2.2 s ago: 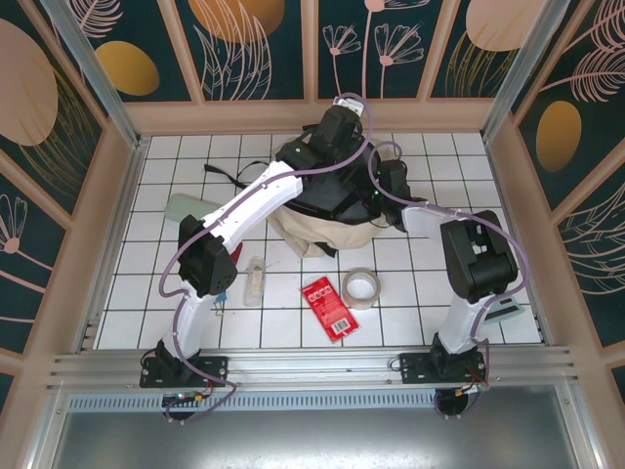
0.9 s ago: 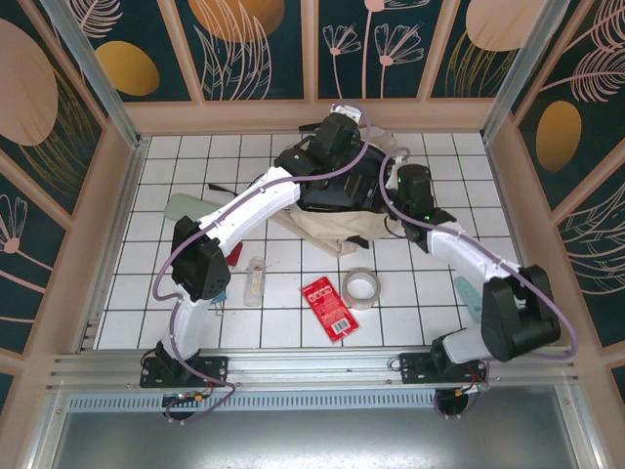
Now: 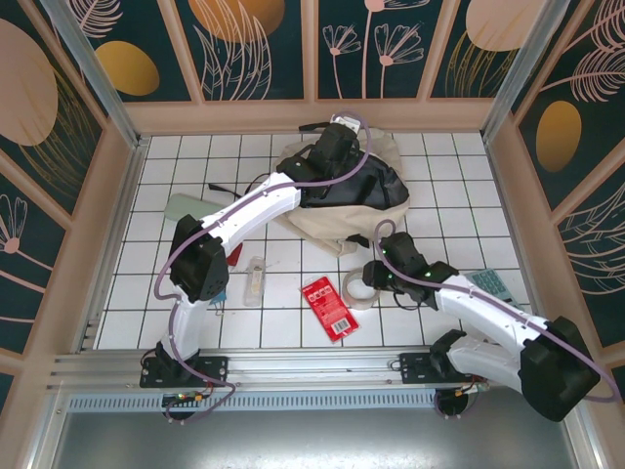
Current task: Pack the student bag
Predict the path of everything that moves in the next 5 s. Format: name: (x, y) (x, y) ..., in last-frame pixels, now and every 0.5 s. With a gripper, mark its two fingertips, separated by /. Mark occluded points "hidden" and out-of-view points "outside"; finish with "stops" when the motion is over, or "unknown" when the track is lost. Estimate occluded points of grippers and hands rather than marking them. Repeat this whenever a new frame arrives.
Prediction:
roll of tape: (360, 288) (355, 280) (357, 280) (358, 234) (359, 187) (357, 180) stops
robot's left gripper: (342, 150)/(342, 150) (341, 148)/(341, 148) (340, 148)/(341, 149) (340, 148)/(341, 149) (341, 148)/(342, 149) (342, 149)/(342, 149) (342, 148)/(343, 148) (338, 137)/(339, 137) (335, 135)/(336, 135) (329, 133)/(329, 134) (327, 133)/(327, 134)
robot's right gripper: (368, 274)/(379, 275) (367, 281)/(377, 282) (374, 280)/(374, 280) (394, 246)/(395, 246) (380, 179)/(381, 179) (373, 184)/(374, 184) (367, 173)/(380, 180) (374, 180)/(388, 187) (340, 258)/(357, 256) (317, 313)/(340, 300) (307, 322)/(333, 302)

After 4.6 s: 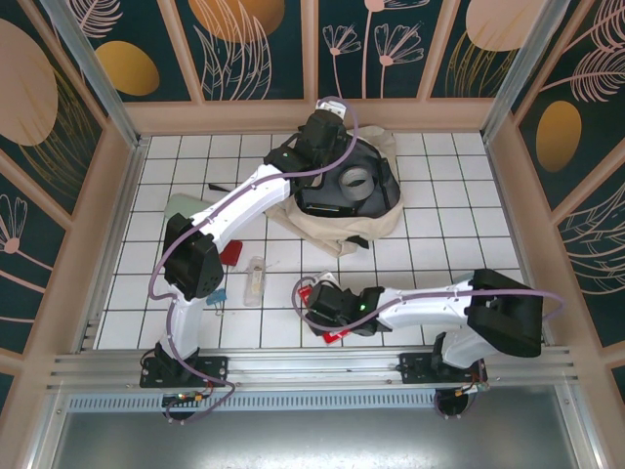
red packet with barcode: (324, 311) (315, 313) (330, 290) (343, 281) (355, 247) (353, 213) (341, 184) (329, 178) (318, 178) stops
robot's left gripper: (328, 134)/(329, 134) (327, 134)/(327, 134) (327, 134)/(327, 134) (327, 134)/(327, 134) (327, 134)/(328, 134) (328, 134)/(329, 135) (332, 127)/(333, 127) (333, 126)/(334, 126) (329, 125)/(329, 125) (326, 122)/(327, 123) (323, 121)/(324, 122)
robot's right gripper: (315, 316)/(338, 302) (305, 320)/(333, 300) (325, 291)/(347, 281) (338, 282)/(340, 281) (350, 257)/(351, 257) (358, 190)/(359, 191) (342, 180)/(343, 182) (322, 159)/(327, 166) (321, 159)/(333, 174) (331, 171)/(350, 185) (334, 212)/(362, 217)

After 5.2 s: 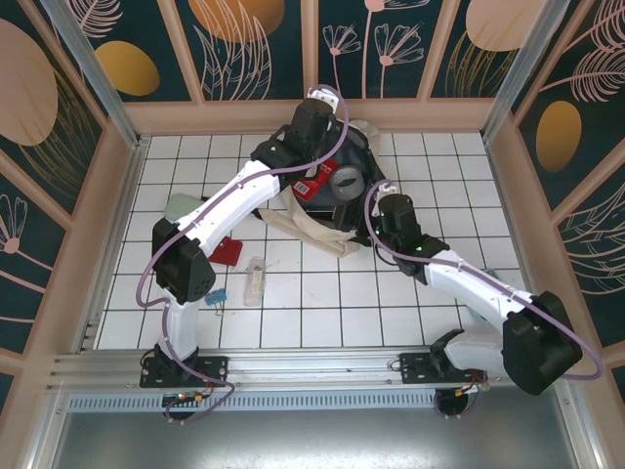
teal calculator: (488, 297) (488, 297) (488, 297) (488, 297) (488, 297) (488, 297) (488, 292) (483, 281) (467, 265) (448, 255) (432, 246)
robot's left gripper: (323, 122)/(324, 122) (321, 133)/(322, 133) (322, 131)/(322, 131) (325, 132)/(326, 132) (328, 136)/(329, 137) stops
robot's right gripper: (340, 209)/(370, 212) (351, 167)/(380, 159) (346, 151)/(368, 143) (418, 168)/(446, 188) (493, 238)/(501, 275) (503, 288)/(502, 321) (501, 304)/(499, 320) (498, 297)/(498, 306) (470, 273)/(472, 280) (442, 261)/(448, 270) (441, 260)/(446, 268)

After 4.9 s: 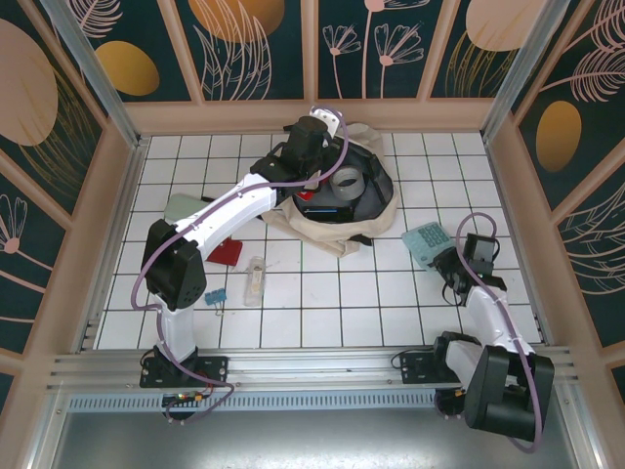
teal calculator: (433, 246) (429, 246) (426, 246) (423, 246) (419, 247) (420, 245) (423, 237) (427, 228) (421, 217) (375, 196) (329, 176)
robot's right gripper: (441, 259)/(447, 267) (440, 258)/(443, 261) (442, 250)/(444, 253) (438, 258)/(441, 262) (431, 255)/(439, 267) (416, 267)/(422, 277) (421, 266)/(424, 271) (425, 265)/(425, 267) (432, 240)/(433, 242) (381, 216)/(383, 217) (344, 193)/(346, 195)

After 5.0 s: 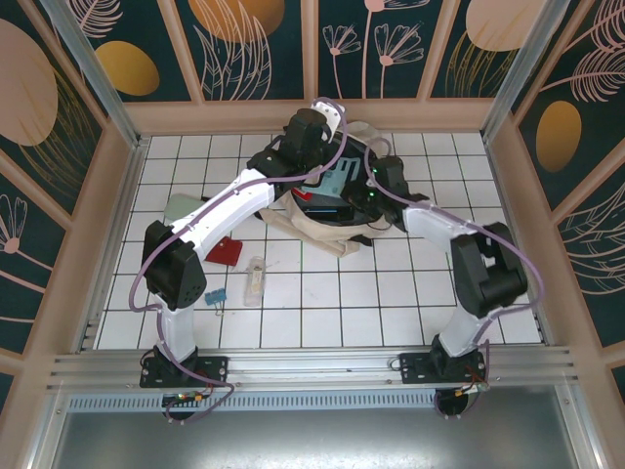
beige backpack: (331, 190) (331, 190) (330, 190) (330, 190) (330, 190) (328, 194) (327, 198) (324, 203) (321, 208) stops
roll of tape: hidden hidden hidden (347, 183) (347, 183) (345, 188) (344, 192) (342, 198) (339, 204) stops
teal calculator: (329, 176) (316, 175) (306, 175) (304, 176) (304, 176) (303, 178) (302, 179) (302, 183) (303, 187) stops
robot's left gripper: (333, 134)/(333, 135) (329, 132)/(330, 133) (325, 131)/(326, 131) (322, 132)/(323, 132) (319, 134)/(320, 134) (319, 134)/(320, 135) (316, 133)/(317, 133) (318, 133)/(324, 136) (245, 163)/(280, 164) (233, 239)/(258, 236) (238, 288)/(262, 286)
robot's right gripper: (343, 193)/(345, 195) (314, 176)/(319, 180) (320, 181)/(334, 189) (349, 190)/(365, 190) (352, 152)/(368, 142) (340, 149)/(350, 140) (344, 151)/(345, 151) (344, 159)/(344, 158) stops

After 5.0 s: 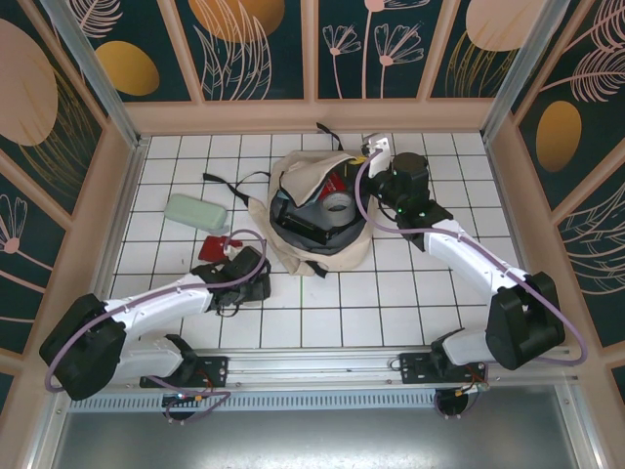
clear plastic case: (255, 281) hidden hidden hidden hidden hidden hidden hidden (319, 222) stops
robot's left gripper: (238, 287)/(262, 285) (240, 297)/(261, 295) (241, 296)/(258, 296) (257, 276)/(273, 276) (290, 228)/(305, 229) (303, 234)/(317, 236) (298, 242)/(313, 244) (292, 238)/(315, 240) (269, 213)/(298, 210) (193, 217)/(221, 196) (189, 219)/(211, 196)

